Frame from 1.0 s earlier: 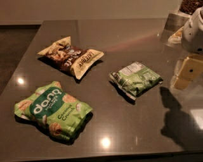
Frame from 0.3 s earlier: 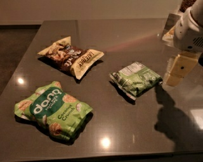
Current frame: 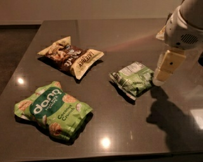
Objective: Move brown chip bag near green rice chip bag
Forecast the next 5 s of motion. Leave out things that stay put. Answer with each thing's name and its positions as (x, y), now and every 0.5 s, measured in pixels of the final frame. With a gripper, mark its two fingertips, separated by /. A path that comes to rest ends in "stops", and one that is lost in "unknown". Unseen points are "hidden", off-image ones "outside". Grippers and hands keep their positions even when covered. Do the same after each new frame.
brown Late July chip bag: (71, 58) (71, 58) (71, 58) (71, 58) (71, 58) (70, 58) (67, 60) (64, 61) (61, 66) (58, 72) (57, 74)
green Dang rice chip bag: (53, 111) (53, 111) (53, 111) (53, 111) (53, 111) (53, 111) (52, 111) (52, 112) (50, 113) (47, 117) (46, 118)
robot gripper with yellow fingers: (157, 84)/(157, 37) (139, 78)/(143, 37) (121, 73)/(129, 37) (104, 72)/(113, 40) (90, 73)/(98, 46) (82, 75)/(88, 53) (79, 75)/(83, 60) (77, 76)/(79, 67) (74, 81)/(75, 75) (73, 86)/(74, 80) (72, 87)/(73, 81)

